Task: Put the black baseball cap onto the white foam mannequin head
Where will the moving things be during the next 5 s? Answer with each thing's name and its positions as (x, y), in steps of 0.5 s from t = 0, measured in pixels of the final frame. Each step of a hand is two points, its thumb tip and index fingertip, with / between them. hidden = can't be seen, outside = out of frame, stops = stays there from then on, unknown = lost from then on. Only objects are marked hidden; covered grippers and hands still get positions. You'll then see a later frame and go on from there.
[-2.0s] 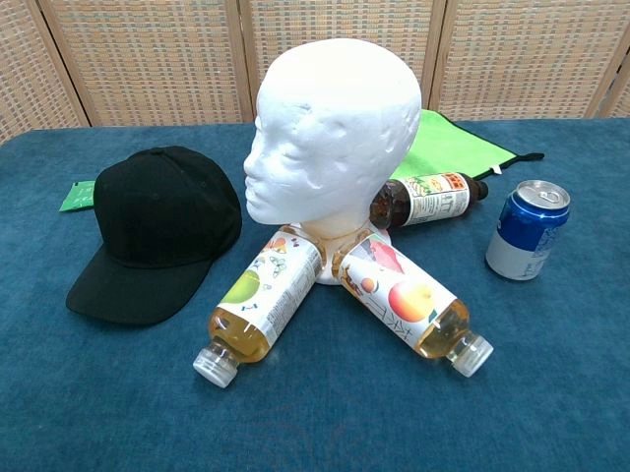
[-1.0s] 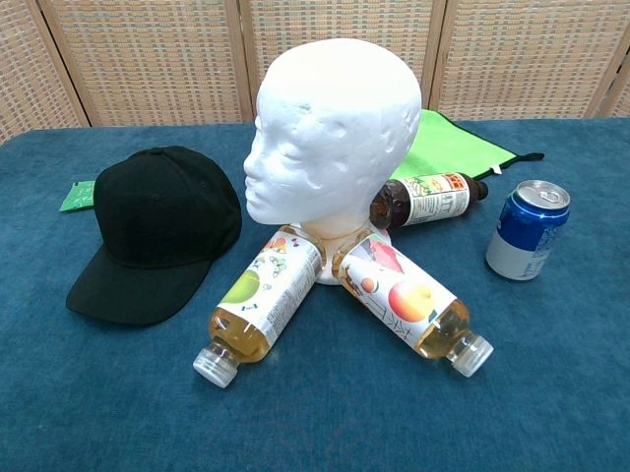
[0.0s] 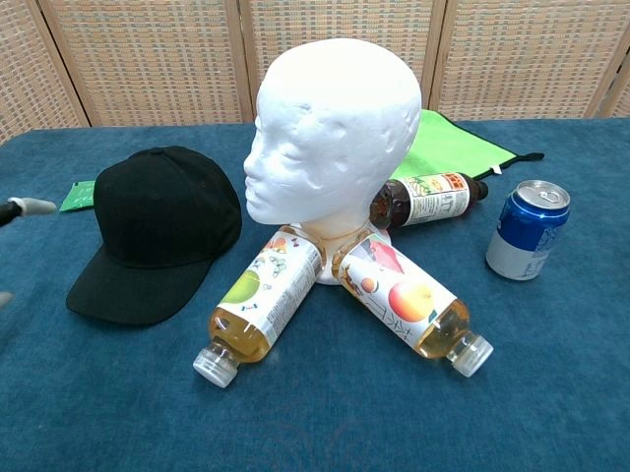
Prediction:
black baseball cap: (157, 234) (157, 234) (160, 232) (166, 228) (172, 223) (174, 216) (172, 187) (162, 147) (148, 95) (153, 20) hidden
silver five-fingered robot hand: (10, 296)/(54, 207) (56, 315)/(99, 241) (82, 315)/(119, 256) (97, 308)/(126, 263) (111, 301)/(138, 258) (117, 287)/(138, 255) (106, 240)/(127, 216) (82, 181)/(103, 168) (55, 116)/(77, 106) (50, 29)/(71, 18) outside

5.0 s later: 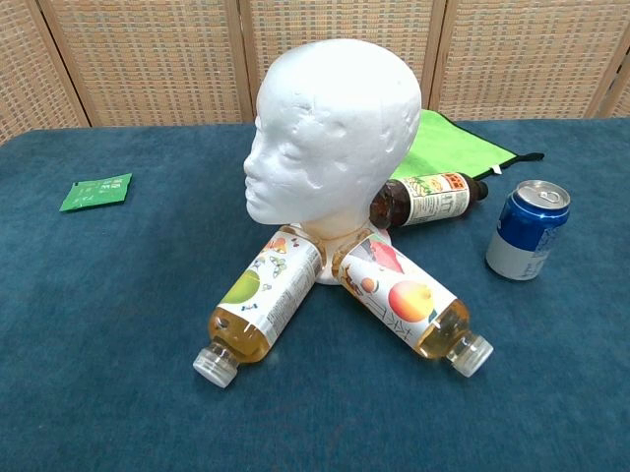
black baseball cap: hidden (372, 4) (343, 20) (338, 49) (334, 71) (336, 75) (329, 76) (316, 97) (315, 102) stops
silver five-fingered robot hand: outside outside (217, 26)/(241, 10) (217, 60)/(241, 48) (218, 84)/(243, 73) (220, 82)/(248, 72) (213, 79)/(240, 70) (184, 103)/(231, 73) (172, 123)/(260, 51) (149, 151)/(221, 68) (135, 154)/(183, 49)

